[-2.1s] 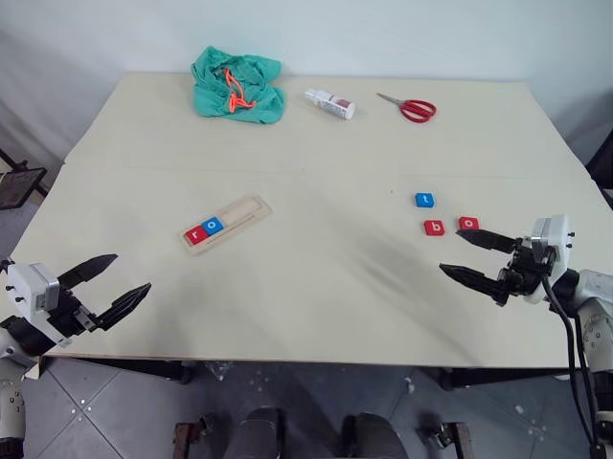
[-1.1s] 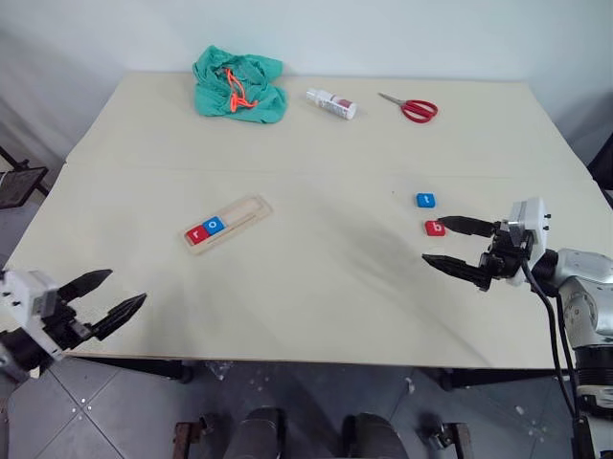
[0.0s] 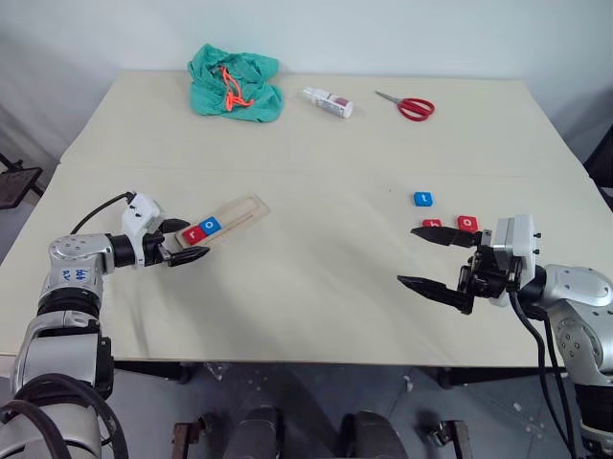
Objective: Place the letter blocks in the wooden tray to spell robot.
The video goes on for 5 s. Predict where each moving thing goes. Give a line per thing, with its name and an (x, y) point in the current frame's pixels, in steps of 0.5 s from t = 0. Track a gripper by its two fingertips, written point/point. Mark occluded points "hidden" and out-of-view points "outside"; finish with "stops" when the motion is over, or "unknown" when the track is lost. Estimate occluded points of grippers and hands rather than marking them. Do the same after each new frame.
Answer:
wooden tray: (224, 224) (225, 223) (248, 237) (287, 261) (326, 284) (354, 291) (367, 297) stops
red letter r block: (193, 235) (195, 234) (217, 244) (252, 263) (287, 282) (315, 287) (326, 291) stops
blue letter o block: (210, 226) (211, 225) (234, 238) (271, 259) (308, 281) (336, 287) (347, 292) stops
red letter o block: (467, 224) (467, 224) (469, 225) (474, 226) stops
left gripper: (191, 224)/(211, 249) (192, 222)/(212, 246) (215, 232)/(231, 258) (254, 250)/(264, 280) (293, 268)/(296, 302) (321, 273)/(324, 310) (333, 277)/(335, 314) (328, 271)/(329, 312) (312, 258)/(312, 304) (295, 263)/(294, 309) (284, 261)/(283, 306)
right gripper: (410, 230)/(397, 277) (411, 230)/(397, 276) (414, 234)/(401, 280) (418, 243)/(407, 289) (422, 251)/(414, 297) (430, 257)/(421, 301) (433, 252)/(423, 296) (445, 246)/(428, 284) (470, 233)/(439, 259) (479, 250)/(442, 266) (478, 253)/(439, 267)

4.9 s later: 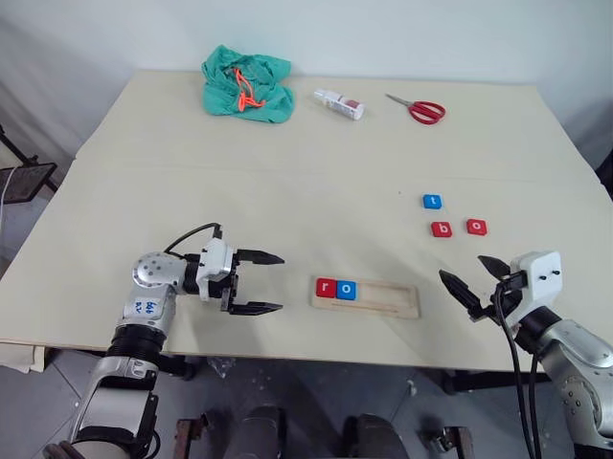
red letter b block: (441, 229) (437, 228) (435, 228) (431, 226) (426, 229) (437, 255) (444, 284) (445, 292) stops
left gripper: (284, 261)/(284, 307) (284, 259)/(283, 304) (281, 265)/(282, 312) (277, 264)/(280, 311) (273, 263)/(278, 311) (277, 262)/(279, 311) (276, 257)/(277, 305) (278, 258)/(279, 305) (282, 259)/(283, 307) (274, 266)/(276, 314) (269, 267)/(273, 315)
right gripper: (478, 256)/(439, 271) (479, 242)/(439, 252) (456, 220)/(420, 227) (444, 218)/(410, 225) (434, 224)/(413, 227) (444, 251)/(422, 252) (452, 273)/(426, 276) (455, 265)/(418, 276) (454, 254)/(439, 287) (443, 267)/(444, 305) (439, 270)/(442, 302)

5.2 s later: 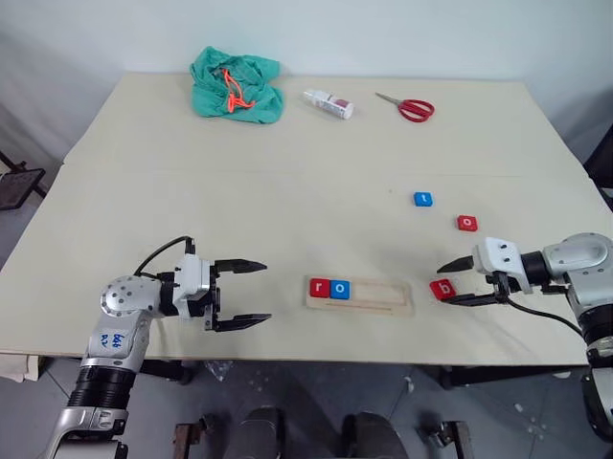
red letter b block: (443, 289) (419, 287) (390, 289) (367, 290) (366, 292) (366, 293) (363, 292) stops
red letter o block: (467, 223) (469, 224) (473, 225) (476, 227) (477, 227) (479, 228) (474, 226) (471, 225) (469, 224) (465, 231) (457, 241)
left gripper: (267, 267)/(272, 316) (273, 267)/(276, 315) (280, 267)/(281, 315) (286, 267)/(284, 315) (288, 265)/(286, 314) (292, 262)/(291, 311) (298, 263)/(296, 311) (297, 266)/(294, 314) (296, 270)/(293, 317) (295, 265)/(293, 314) (293, 263)/(291, 311)
right gripper: (437, 272)/(441, 300) (416, 277)/(417, 299) (389, 278)/(389, 300) (367, 279)/(365, 302) (377, 262)/(372, 293) (438, 241)/(413, 269) (504, 249)/(463, 260) (497, 234)/(461, 243) (491, 219)/(459, 226) (476, 224)/(448, 230) (466, 234)/(443, 236)

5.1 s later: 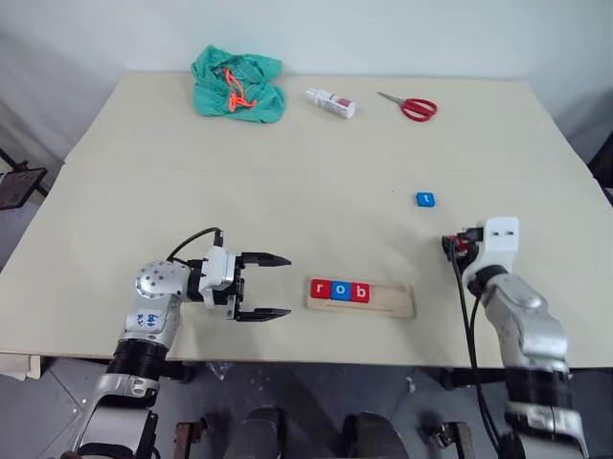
red letter o block: (456, 243) (446, 273) (443, 295) (443, 295) (443, 295) (439, 289) (406, 287) (384, 290) stops
right gripper: (464, 236)/(443, 237) (455, 264)/(429, 265) (461, 274)/(423, 278) (450, 275)/(429, 293) (440, 275)/(434, 307) (435, 275)/(432, 301) (401, 277)/(398, 297) (379, 273)/(377, 306) (384, 265)/(382, 292) (392, 266)/(391, 271) (397, 270)/(396, 273)

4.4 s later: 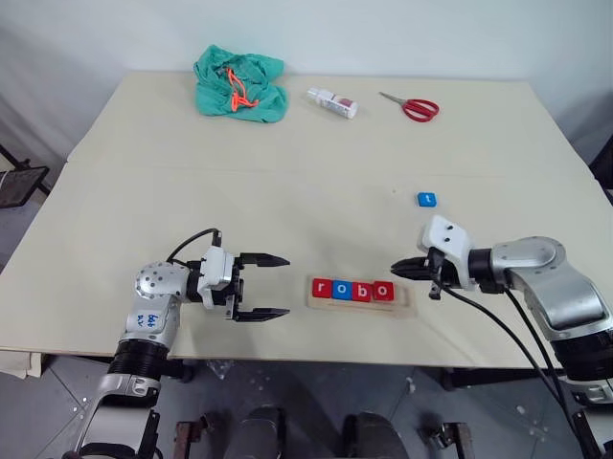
blue letter t block: (426, 200) (427, 200) (427, 200) (427, 200) (424, 199) (420, 197) (416, 197) (411, 203) (419, 227) (439, 265) (441, 296)
right gripper: (391, 266)/(390, 271) (396, 269)/(395, 273) (407, 269)/(406, 273) (452, 248)/(430, 261) (459, 214)/(424, 228) (435, 193)/(403, 204) (422, 189)/(395, 198) (418, 196)/(395, 202) (428, 222)/(408, 226) (448, 261)/(426, 265) (450, 288)/(423, 292)

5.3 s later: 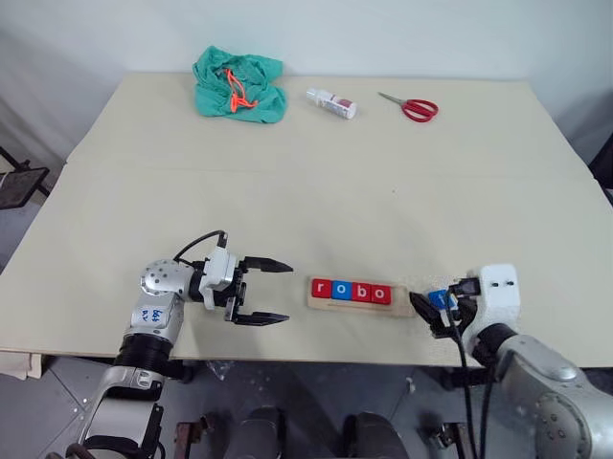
blue letter t block: (441, 299) (439, 299) (442, 300) (440, 300) (433, 295) (407, 285) (408, 294) stops
left gripper: (294, 270)/(290, 317) (293, 270)/(289, 317) (291, 271)/(287, 319) (288, 274)/(284, 323) (288, 272)/(285, 321) (292, 267)/(289, 316) (291, 267)/(288, 316) (291, 267)/(288, 316) (291, 266)/(289, 314) (291, 265)/(289, 313) (289, 257)/(291, 302)
right gripper: (450, 286)/(409, 292) (464, 277)/(442, 311) (445, 270)/(444, 311) (438, 278)/(443, 315) (428, 284)/(429, 305) (403, 275)/(401, 296) (404, 283)/(402, 304) (401, 274)/(400, 315) (410, 280)/(408, 303) (415, 291)/(415, 295) (427, 282)/(427, 286)

